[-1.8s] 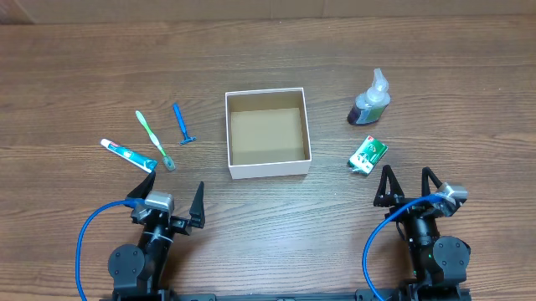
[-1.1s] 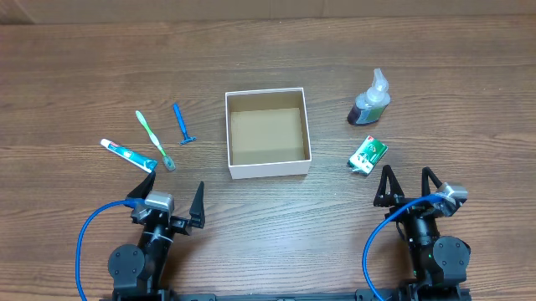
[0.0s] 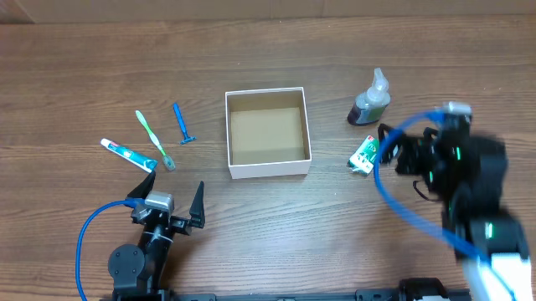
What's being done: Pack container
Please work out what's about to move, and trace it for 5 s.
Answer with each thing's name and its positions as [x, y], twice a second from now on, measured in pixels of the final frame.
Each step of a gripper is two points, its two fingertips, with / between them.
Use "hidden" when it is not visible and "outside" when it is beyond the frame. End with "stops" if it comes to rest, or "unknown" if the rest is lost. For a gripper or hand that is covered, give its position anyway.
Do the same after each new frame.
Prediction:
clear pump soap bottle: [370, 102] [370, 102] [368, 102] [371, 100] [336, 99] [267, 101] [245, 105] stops
robot's right gripper: [379, 128]/[423, 130] [360, 102]/[399, 96] [367, 89]/[383, 87] [372, 89]/[379, 88] [347, 55]/[355, 53] [260, 73]/[268, 70] [244, 79]/[251, 77] [230, 77]/[258, 69] [241, 52]/[289, 42] [383, 83]/[421, 109] [365, 137]/[390, 162]

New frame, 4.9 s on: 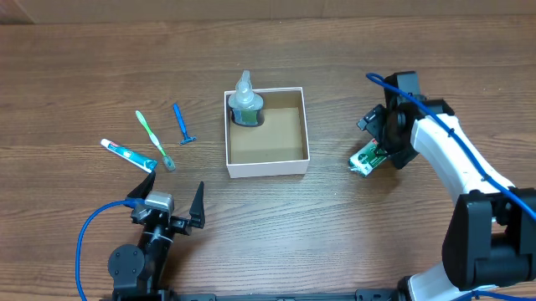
green soap packet: [369, 157] [369, 157] [368, 156] [358, 140] [315, 109] [277, 123] [285, 120] stops
robot's left gripper: [152, 169]/[198, 179] [152, 169]/[198, 179] [152, 169]/[198, 179] [152, 169]/[198, 179] [152, 169]/[198, 179] [152, 169]/[198, 179] [152, 169]/[198, 179] [152, 169]/[198, 179] [152, 169]/[198, 179] [160, 163]/[206, 179] [167, 88]/[206, 89]
robot's right gripper: [368, 134]/[395, 159] [365, 151]/[380, 168] [363, 153]/[380, 166] [355, 134]/[370, 143] [284, 114]/[301, 116] [267, 112]/[290, 113] [305, 85]/[342, 89] [424, 74]/[466, 94] stops

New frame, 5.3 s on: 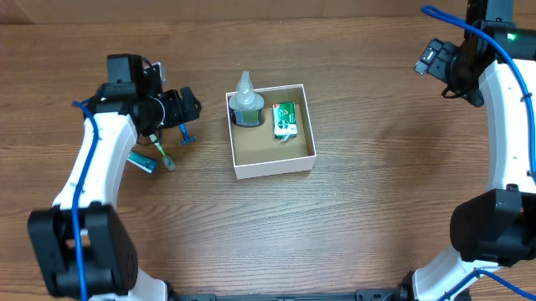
blue razor: [183, 124] [191, 102] [199, 80] [221, 76] [277, 129] [275, 149] stops
green toothbrush: [155, 140] [155, 140] [155, 140] [155, 140] [155, 140] [155, 140] [155, 140] [155, 140] [163, 133] [201, 96] [228, 95]
robot's left gripper: [165, 108]/[198, 95] [177, 116]/[189, 110] [175, 126]/[177, 125] [235, 76]/[236, 76] [271, 126]/[272, 128] [260, 87]/[287, 107] [131, 93]/[163, 80] [152, 143]/[173, 127] [155, 128]/[156, 128] [163, 87]/[164, 87] [278, 99]/[279, 99]

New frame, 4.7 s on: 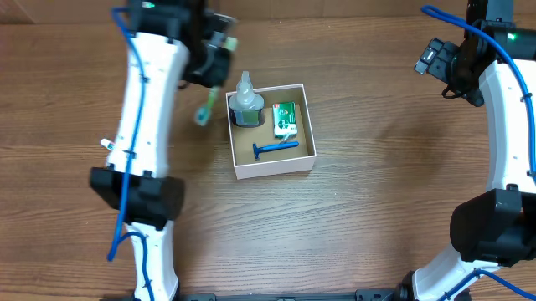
green toothbrush: [216, 81] [236, 104] [255, 127] [272, 147] [272, 147] [272, 147] [272, 147] [274, 149] [276, 151] stops
toothpaste tube: [129, 156] [129, 156] [129, 156] [129, 156] [128, 157] [126, 158] [125, 160] [173, 153] [221, 147] [269, 140] [266, 140]
robot's left gripper: [221, 73]/[221, 73] [278, 111]/[278, 112] [258, 88]/[279, 110] [101, 106]/[142, 96] [111, 158]/[130, 128] [124, 163]/[139, 138] [127, 157]/[130, 154] [152, 107]/[154, 106] [244, 89]/[248, 92] [257, 112]/[263, 118] [237, 55]/[260, 66]

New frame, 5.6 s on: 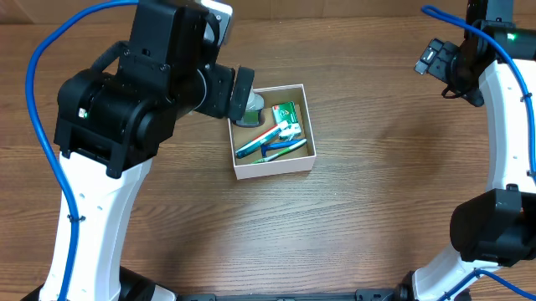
robot's left gripper: [185, 53]/[245, 70] [93, 48]/[162, 59] [129, 146]/[186, 157] [144, 168]/[192, 174] stops
robot's right gripper: [424, 74]/[465, 94] [424, 74]/[465, 94] [424, 74]/[465, 94] [424, 74]/[465, 94] [424, 74]/[465, 94] [419, 67]/[463, 87] [419, 117]/[464, 122] [395, 161]/[434, 163] [387, 169]/[430, 170] stops

